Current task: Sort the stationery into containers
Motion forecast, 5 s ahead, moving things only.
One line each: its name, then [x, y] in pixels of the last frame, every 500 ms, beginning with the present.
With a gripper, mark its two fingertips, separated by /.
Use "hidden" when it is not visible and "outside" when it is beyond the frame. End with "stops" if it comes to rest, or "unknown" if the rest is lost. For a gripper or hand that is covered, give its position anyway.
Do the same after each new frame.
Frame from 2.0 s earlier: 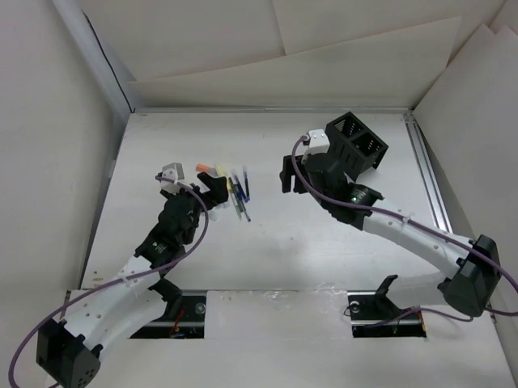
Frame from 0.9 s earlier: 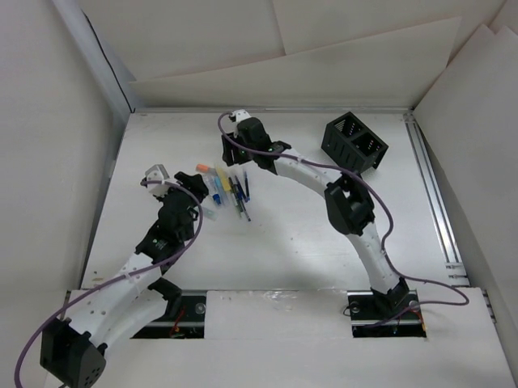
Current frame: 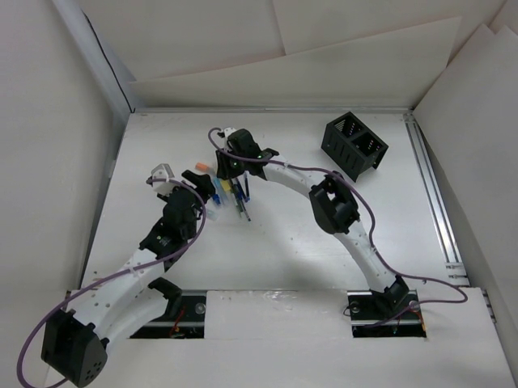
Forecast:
yellow highlighter: [224, 179] [224, 179] [223, 180] [226, 182] [238, 144] [358, 90] hidden hidden hidden hidden hidden
robot's left gripper: [192, 185]/[206, 175] [192, 185]/[207, 175] [194, 185]/[209, 175] [194, 184]/[208, 175] [196, 184]/[210, 176] [203, 185]/[217, 177] [205, 185]/[219, 178] [205, 188]/[219, 180] [203, 190]/[211, 185] [198, 200]/[211, 192] [195, 196]/[206, 188]
robot's right gripper: [217, 176]/[223, 174] [215, 176]/[223, 172] [218, 176]/[219, 175] [221, 177]/[223, 176] [238, 138]/[240, 137] [363, 83]/[365, 84] [359, 107]/[361, 107] [348, 111]/[357, 114] [351, 106]/[351, 106] [295, 146]/[302, 147] [292, 149]/[300, 150]

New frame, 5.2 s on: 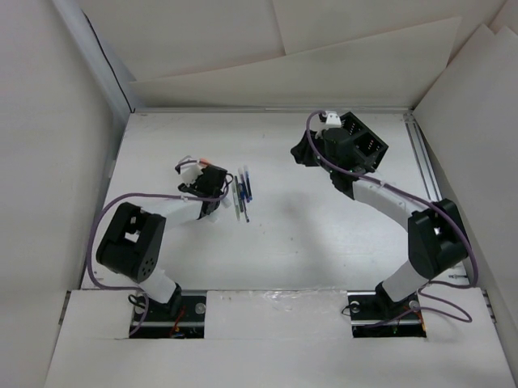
clear bottle with blue cap: hidden hidden hidden hidden hidden [206, 190] [215, 190] [230, 191] [238, 192] [240, 192] [243, 194]
robot's left gripper: [198, 198]/[209, 190] [199, 198]/[210, 191] [196, 196]/[206, 189] [193, 192]/[204, 183] [189, 189]/[199, 180] [194, 184]/[200, 179] [209, 168]/[214, 162] [231, 180]/[235, 174] [239, 178]/[243, 174] [241, 175]/[245, 171] [244, 174]/[247, 171]
robot's right gripper: [291, 150]/[299, 150] [287, 155]/[295, 155] [286, 155]/[295, 155] [286, 156]/[294, 156] [284, 156]/[292, 156] [275, 160]/[288, 159] [245, 182]/[258, 175] [239, 189]/[252, 183] [243, 194]/[256, 191] [239, 199]/[249, 196] [241, 202]/[250, 199]

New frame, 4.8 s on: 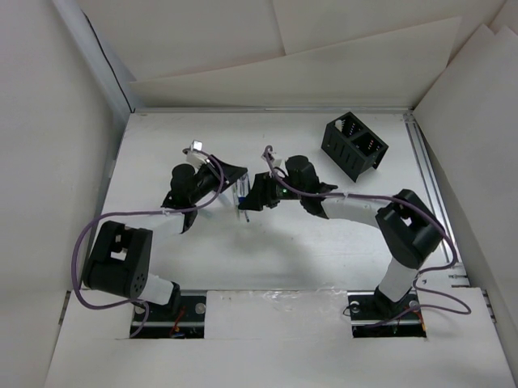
clear bottle with blue cap: [242, 192] [244, 195] [244, 195] [243, 195] [241, 194] [243, 197] [247, 201] [251, 205] [256, 205] [259, 203] [262, 200]
robot's left gripper: [242, 172]/[246, 169] [246, 181]/[250, 177] [243, 183]/[247, 178] [242, 183]/[245, 178] [238, 181]/[241, 176] [235, 185]/[240, 178] [229, 190]/[239, 183] [239, 193]/[252, 189] [247, 194]/[257, 192] [241, 195]/[258, 194] [235, 192]/[253, 198]
robot's right gripper: [238, 206]/[247, 203] [246, 195]/[255, 192] [240, 205]/[248, 202] [239, 215]/[252, 210] [239, 211]/[244, 209] [243, 212]/[247, 211] [258, 220]/[262, 218] [262, 220]/[265, 218] [268, 215]/[271, 213] [270, 220]/[273, 218] [274, 214]/[276, 212]

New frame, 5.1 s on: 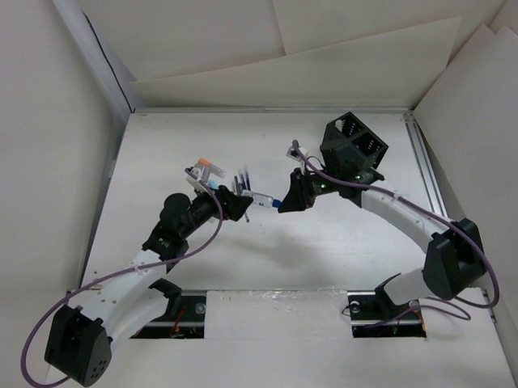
clear bottle with blue cap: [263, 200] [261, 199] [259, 198] [250, 188] [239, 176] [236, 172] [235, 172] [236, 170] [241, 167] [279, 139] [350, 102]
robot's left gripper: [233, 192]/[251, 198] [246, 192]/[259, 199] [250, 190]/[256, 193] [245, 186]/[249, 187] [224, 175]/[228, 172] [223, 169]/[224, 167] [225, 170]/[226, 167] [226, 170]/[228, 167] [227, 172]/[230, 166] [220, 170]/[230, 164] [219, 194]/[235, 188]
robot's right gripper: [277, 210]/[279, 208] [276, 208]/[276, 207] [272, 207]/[272, 205] [269, 199]/[267, 192] [265, 172]/[267, 170] [255, 154]/[255, 161] [248, 161]/[248, 166] [241, 163]/[241, 168] [241, 165]/[241, 167] [285, 134]/[286, 136] [363, 81]/[368, 84]

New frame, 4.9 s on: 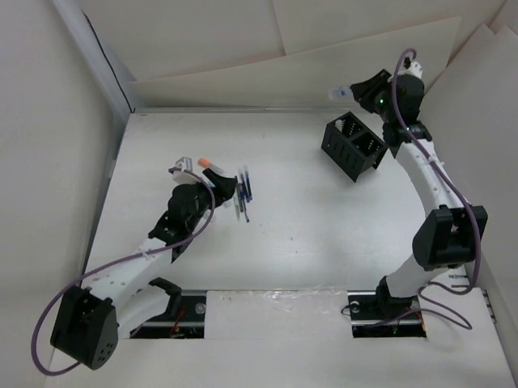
orange highlighter: [212, 167] [212, 167] [212, 167] hidden [212, 167] [212, 167] [212, 167] [212, 167] [212, 165] [229, 167] [249, 171]
clear bottle with blue cap: [346, 92] [357, 124] [348, 128] stops
robot's left gripper: [220, 187]/[235, 180] [213, 193]/[230, 186] [206, 195]/[221, 188] [206, 175]/[217, 168] [200, 177]/[210, 169] [206, 166]/[217, 158] [211, 165]/[216, 162] [208, 171]/[219, 165] [213, 169]/[218, 168] [222, 140]/[227, 138] [251, 179]/[255, 179]
robot's right gripper: [351, 87]/[356, 90] [364, 111]/[369, 114] [343, 116]/[361, 121] [338, 130]/[338, 130] [319, 158]/[327, 159] [312, 161]/[320, 161] [305, 162]/[314, 162] [303, 163]/[311, 163] [301, 161]/[314, 160] [288, 163]/[302, 161] [260, 163]/[273, 162]

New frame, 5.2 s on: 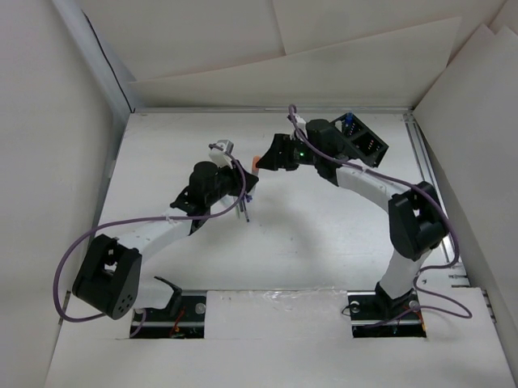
orange highlighter: [255, 173] [259, 173] [300, 146] [355, 114] [347, 129] hidden hidden hidden [342, 133] stops
light blue highlighter: [219, 193] [219, 193] [219, 193] [219, 193] [219, 193] hidden hidden hidden [245, 187] [250, 189] [251, 189]
robot's left gripper: [253, 177]/[257, 178] [255, 180]/[259, 181] [244, 175]/[257, 176] [212, 191]/[226, 185] [206, 195]/[220, 188] [211, 194]/[223, 188] [224, 192]/[226, 190] [225, 187]/[228, 186] [245, 193]/[248, 193] [250, 192]/[253, 192] [250, 192]/[253, 192]
robot's right gripper: [256, 165]/[268, 165] [252, 166]/[255, 166] [292, 134]/[295, 134] [371, 88]/[376, 91] [353, 107]/[360, 109] [347, 102]/[367, 108] [319, 125]/[338, 129] [279, 157]/[295, 156] [250, 170]/[263, 168] [246, 176]/[257, 176] [244, 179]/[247, 180]

